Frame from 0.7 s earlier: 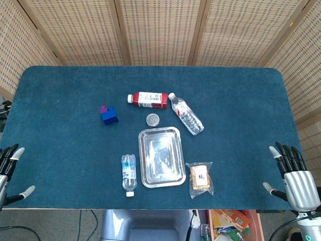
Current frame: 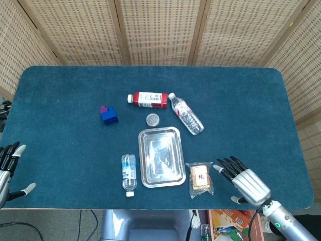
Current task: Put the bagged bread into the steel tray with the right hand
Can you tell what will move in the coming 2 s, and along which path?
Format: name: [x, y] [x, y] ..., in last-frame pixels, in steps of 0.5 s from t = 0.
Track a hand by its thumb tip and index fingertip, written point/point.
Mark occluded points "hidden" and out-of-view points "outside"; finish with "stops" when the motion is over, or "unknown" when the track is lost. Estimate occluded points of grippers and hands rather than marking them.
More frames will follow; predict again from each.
bagged bread: [201, 179] [201, 179] [195, 177] [172, 158] [150, 155]
left robot hand: [35, 184]/[26, 146] [36, 181]/[27, 143] [36, 179]/[27, 140] [38, 176]/[28, 138] [35, 174]/[25, 136]
right robot hand: [232, 198]/[214, 166] [209, 191]/[190, 170] [201, 184]/[186, 168] [173, 164]/[162, 150] [148, 161]/[138, 150]

